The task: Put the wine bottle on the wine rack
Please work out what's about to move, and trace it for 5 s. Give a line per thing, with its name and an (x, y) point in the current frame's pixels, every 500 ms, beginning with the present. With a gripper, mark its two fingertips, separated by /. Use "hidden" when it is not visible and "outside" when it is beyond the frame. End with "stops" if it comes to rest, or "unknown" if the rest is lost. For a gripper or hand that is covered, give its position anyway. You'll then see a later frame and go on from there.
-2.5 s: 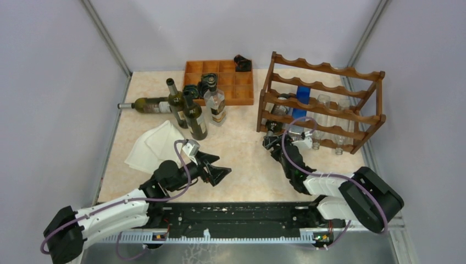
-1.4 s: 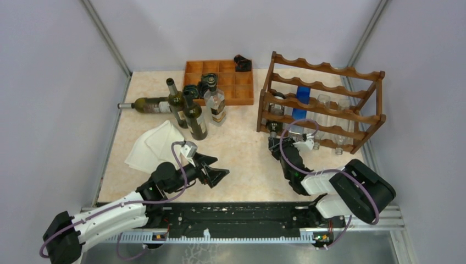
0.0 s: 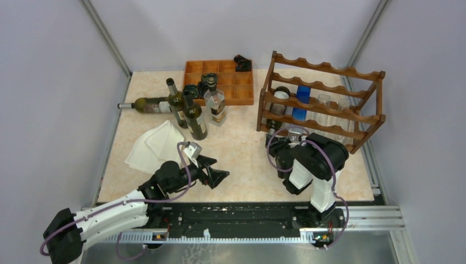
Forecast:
robot's left gripper: (217, 160)/(229, 172) (217, 161)/(229, 172) (217, 160)/(229, 171) (218, 159)/(230, 171) (219, 160)/(231, 171) (219, 159)/(231, 171) (218, 156)/(230, 168) (222, 141)/(237, 153) (207, 124)/(223, 133) (177, 98)/(194, 102) (181, 97)/(195, 98)
robot's right gripper: (268, 134)/(271, 137) (268, 134)/(272, 137) (269, 132)/(272, 134) (270, 129)/(274, 132) (271, 127)/(275, 130) (266, 129)/(276, 135) (263, 136)/(273, 142) (264, 143)/(274, 145) (259, 160)/(272, 158) (248, 163)/(264, 156) (246, 167)/(262, 159)

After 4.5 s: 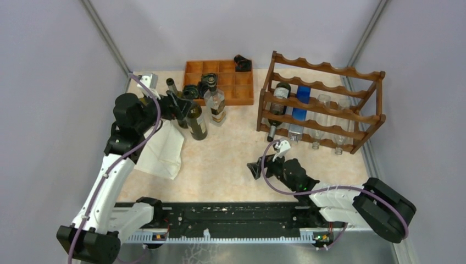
green wine bottle with cream label: (194, 119) (194, 119) (194, 119) (204, 137) (214, 154) (224, 162) (231, 166) (235, 171) (238, 175) (235, 181) (233, 185)
robot's left gripper: (176, 98)/(192, 101) (181, 97)/(195, 98) (184, 91)/(200, 93) (188, 98)/(195, 99) (199, 126)/(204, 126) (206, 136)/(209, 135) (209, 139)/(211, 139) (205, 143)/(213, 145) (206, 158)/(214, 164) (223, 184)/(227, 189) (235, 194)/(238, 196)
robot's right gripper: (248, 163)/(264, 156) (246, 167)/(262, 159) (246, 168)/(261, 160) (245, 167)/(261, 159) (241, 169)/(253, 155) (229, 169)/(238, 150) (228, 181)/(235, 165) (241, 182)/(244, 165) (256, 181)/(253, 164) (254, 182)/(247, 166) (252, 183)/(245, 167)

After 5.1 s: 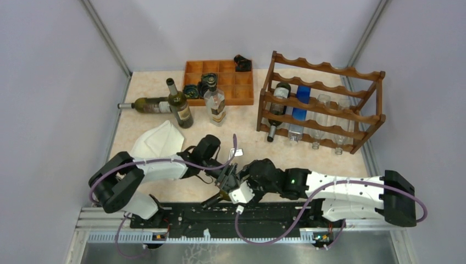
green wine bottle with cream label: (233, 186) (233, 186) (228, 179) (224, 170) (224, 161) (225, 155) (229, 154) (231, 154) (230, 154) (227, 151) (228, 147)
robot's left gripper: (238, 197)/(241, 198) (239, 199)/(242, 199) (227, 195)/(231, 194) (226, 187)/(230, 186) (227, 175)/(231, 174) (230, 169)/(234, 169) (233, 167)/(238, 168) (235, 167)/(240, 168) (235, 167)/(241, 168) (232, 163)/(236, 163) (234, 159)/(236, 157)
robot's right gripper: (252, 183)/(244, 167) (253, 184)/(245, 164) (250, 184)/(248, 160) (231, 179)/(243, 163) (226, 189)/(238, 186) (217, 192)/(225, 191) (214, 189)/(220, 189) (220, 188)/(221, 188) (224, 189)/(225, 189) (227, 188)/(229, 188) (227, 188)/(230, 188)

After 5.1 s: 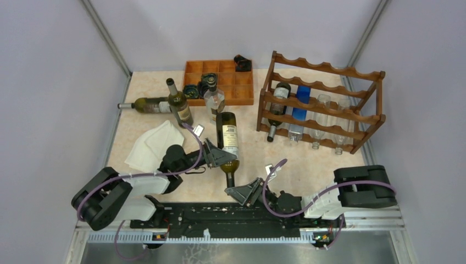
green wine bottle with cream label: (228, 146) (227, 144) (223, 143) (221, 143) (223, 143) (226, 144) (227, 145) (227, 145) (228, 147) (229, 147) (240, 142)
robot's right gripper: (226, 188)/(229, 188) (228, 187)/(229, 187) (232, 186)/(234, 186) (235, 183)/(237, 182) (234, 181)/(239, 180) (234, 174)/(237, 174) (233, 174)/(236, 174) (233, 174)/(235, 174) (233, 174)/(235, 174) (237, 173)/(238, 173) (243, 170)/(245, 170)

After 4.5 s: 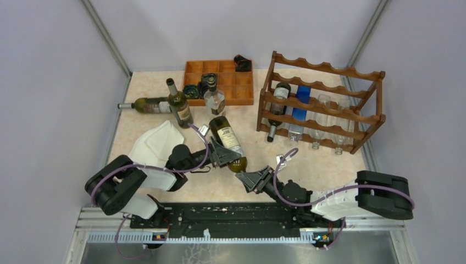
green wine bottle with cream label: (229, 147) (241, 141) (248, 143) (254, 146) (260, 149) (266, 148) (269, 148) (269, 147) (273, 143) (277, 140) (280, 138)
robot's left gripper: (238, 157)/(240, 154) (228, 152)/(233, 149) (209, 152)/(218, 155) (206, 156)/(216, 160) stops
robot's right gripper: (237, 173)/(239, 173) (243, 170)/(245, 170) (255, 167)/(257, 168) (255, 175)/(258, 175) (262, 177)/(265, 177) (267, 173)/(271, 174) (268, 175)/(272, 175) (269, 174)/(273, 174) (272, 171)/(276, 171) (276, 167)/(280, 167) (278, 165)/(281, 166)

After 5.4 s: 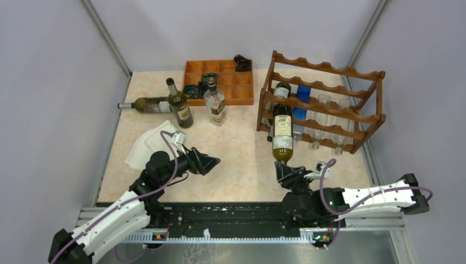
green wine bottle with cream label: (282, 136) (281, 132) (281, 123) (281, 114) (281, 109) (279, 103) (279, 98) (281, 94) stops
robot's left gripper: (208, 155)/(219, 159) (208, 156)/(219, 160) (209, 155)/(220, 159) (211, 155)/(221, 160) (213, 154)/(223, 160) (214, 155)/(224, 161) (216, 154)/(226, 160) stops
robot's right gripper: (278, 161)/(282, 163) (278, 155)/(281, 157) (275, 145)/(278, 148) (273, 135)/(276, 138) (275, 128)/(279, 131) (272, 123)/(276, 125) (272, 116)/(276, 120) (272, 113)/(276, 116) (275, 110)/(279, 113) (274, 109)/(279, 112) (270, 103)/(281, 112)

